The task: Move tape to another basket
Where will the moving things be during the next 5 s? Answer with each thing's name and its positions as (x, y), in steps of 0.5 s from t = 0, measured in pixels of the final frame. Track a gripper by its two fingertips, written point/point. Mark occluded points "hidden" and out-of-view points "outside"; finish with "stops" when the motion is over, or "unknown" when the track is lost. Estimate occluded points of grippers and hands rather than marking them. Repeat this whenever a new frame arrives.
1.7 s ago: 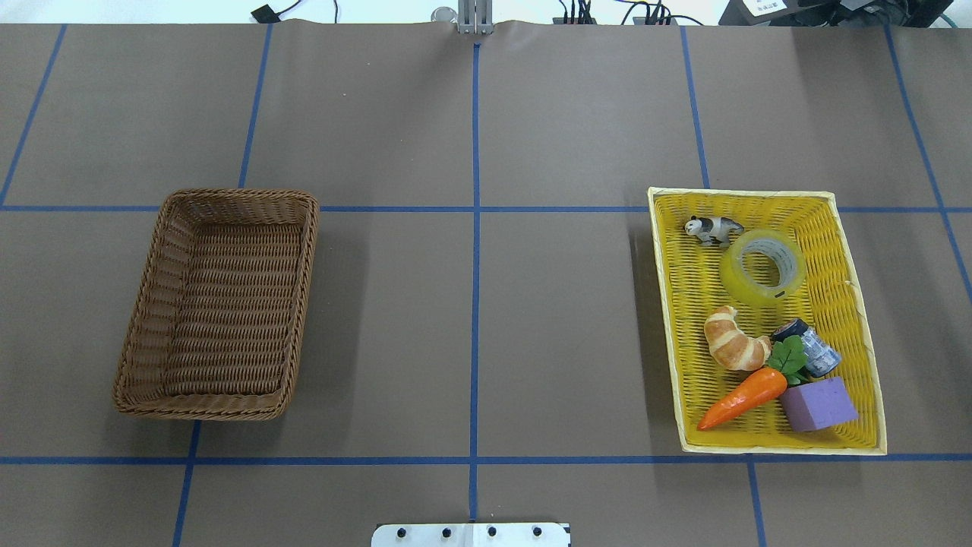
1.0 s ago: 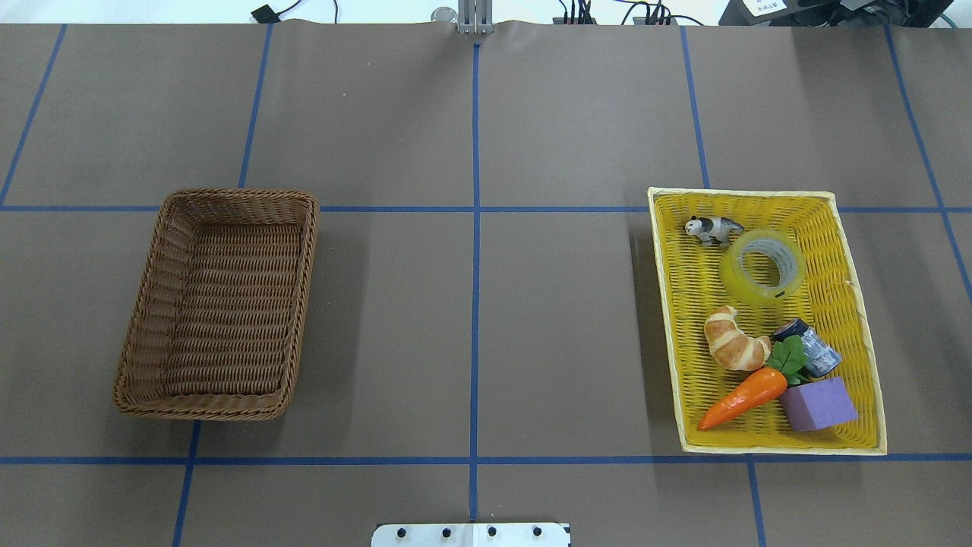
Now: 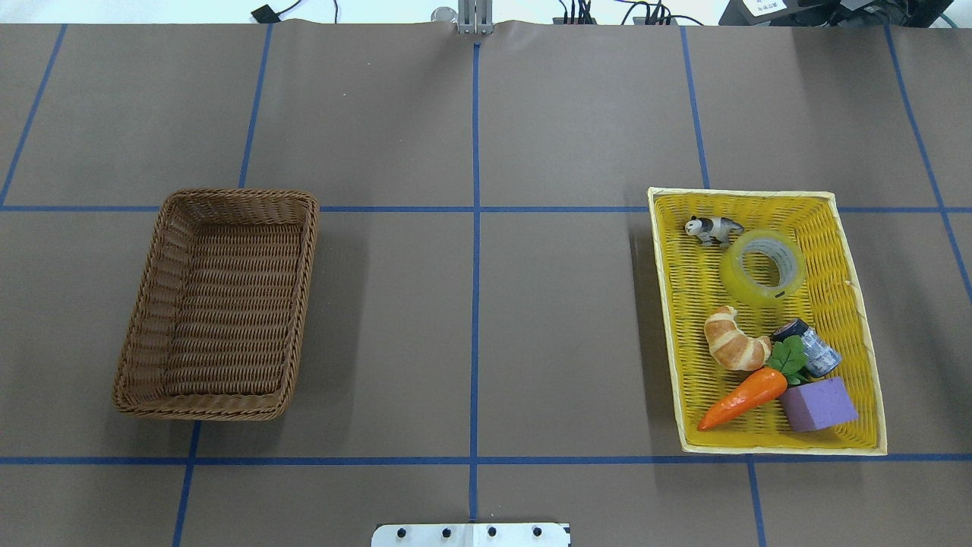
yellow tape roll: (762, 266) (762, 266) (762, 266) (762, 266) (762, 266) (762, 266) (762, 266) (763, 266) (764, 261) (769, 245) (741, 204)
robot's right gripper: outside (942, 138)/outside (870, 173)/(911, 146) (804, 203)/(839, 175) (769, 227)/(805, 202) (761, 250)/(796, 225) (767, 257)/(801, 233) (774, 262)/(807, 240) (781, 257)/(791, 249) (784, 236)/(792, 230) (777, 192)/(787, 188)

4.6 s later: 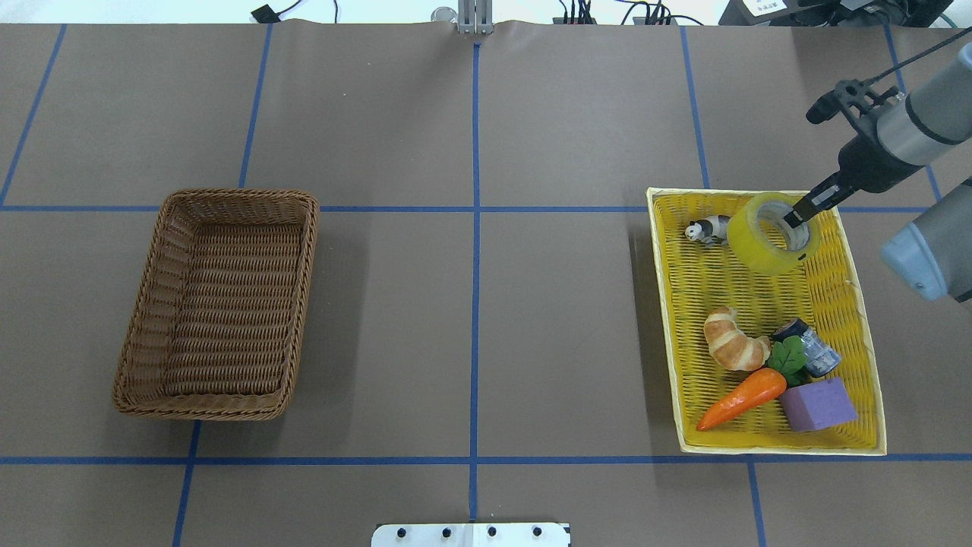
yellow tape roll: (771, 232) (729, 193) (687, 153) (646, 130) (607, 131) (569, 132) (500, 189) (463, 225) (457, 235) (456, 239) (450, 247)
robot's left gripper: outside outside outside outside/(22, 112) (51, 121)/(83, 109) (114, 121)/(128, 91) (234, 159)/(209, 99) (309, 187)/(276, 114) (375, 240)/(351, 168) (409, 253)/(389, 181) (425, 255)/(408, 187)
robot's right gripper: (787, 224)/(795, 219) (766, 178)/(776, 174) (707, 139)/(719, 139) (674, 124)/(685, 126) (642, 120)/(651, 125) (594, 142)/(601, 149) (514, 200)/(519, 206) (476, 241)/(481, 246) (474, 245)/(478, 251) (473, 250)/(478, 255) (469, 258)/(474, 263)

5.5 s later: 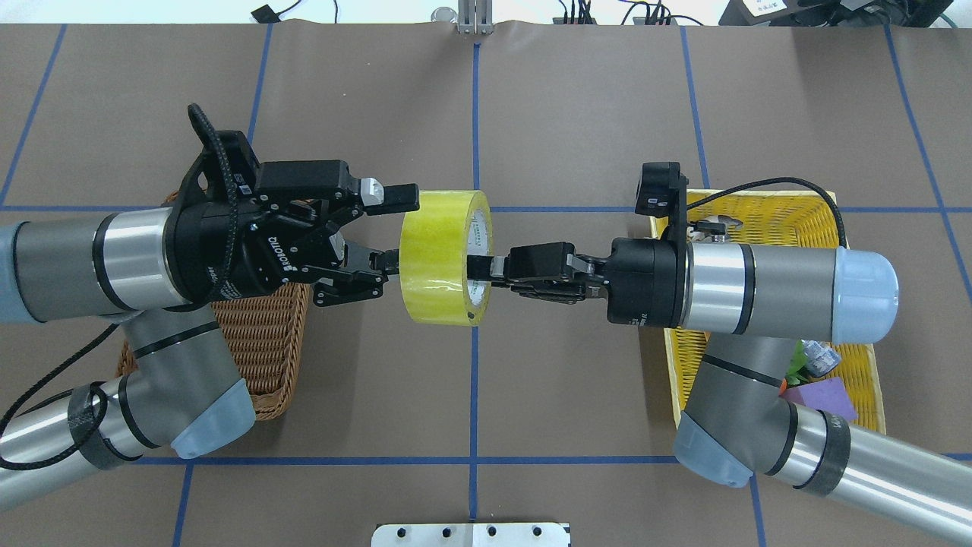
yellow tape roll: (445, 257) (441, 264) (428, 270) (421, 266) (368, 240) (272, 194) (210, 196) (186, 211) (199, 239) (224, 262) (243, 272)
robot's left gripper: (432, 255)/(419, 198) (435, 252)/(424, 204) (433, 242)/(430, 226) (428, 245)/(425, 229) (372, 189)/(372, 175) (280, 161)/(286, 154) (219, 189)/(228, 187) (203, 207)/(213, 208) (220, 236)/(232, 238) (222, 248)/(244, 252) (166, 239)/(221, 250)
robot's right gripper: (464, 267)/(469, 272) (461, 275)/(466, 280) (458, 277)/(470, 288) (471, 264)/(489, 285) (554, 164)/(576, 185) (643, 74)/(688, 73) (717, 80)/(770, 61) (770, 96)/(823, 75) (790, 111)/(842, 91) (791, 117)/(842, 98) (815, 103)/(865, 85)

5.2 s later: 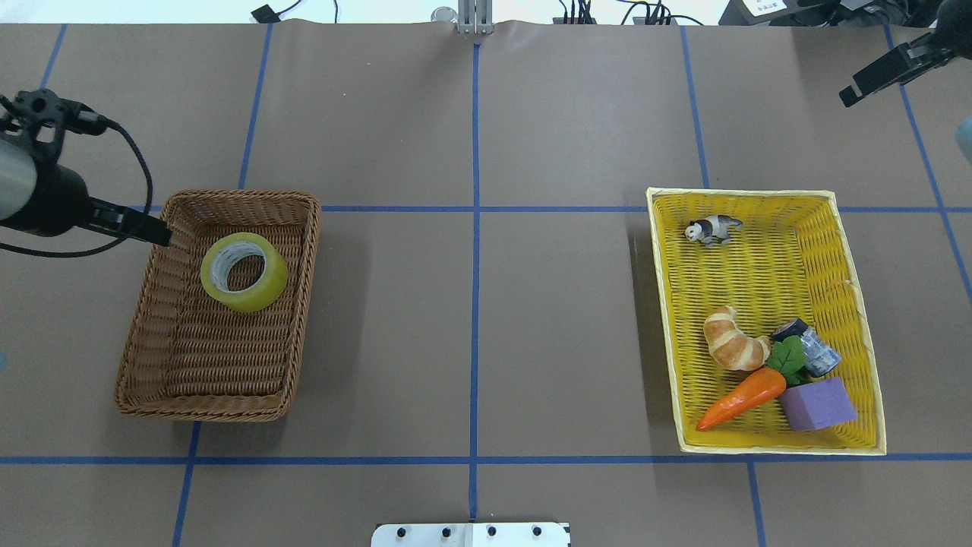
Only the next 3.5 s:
robot's left gripper: (106, 223)/(166, 238) outside/(0, 220) outside outside outside stops
robot's right gripper: (847, 101)/(898, 80) (934, 114)/outside outside outside outside stops

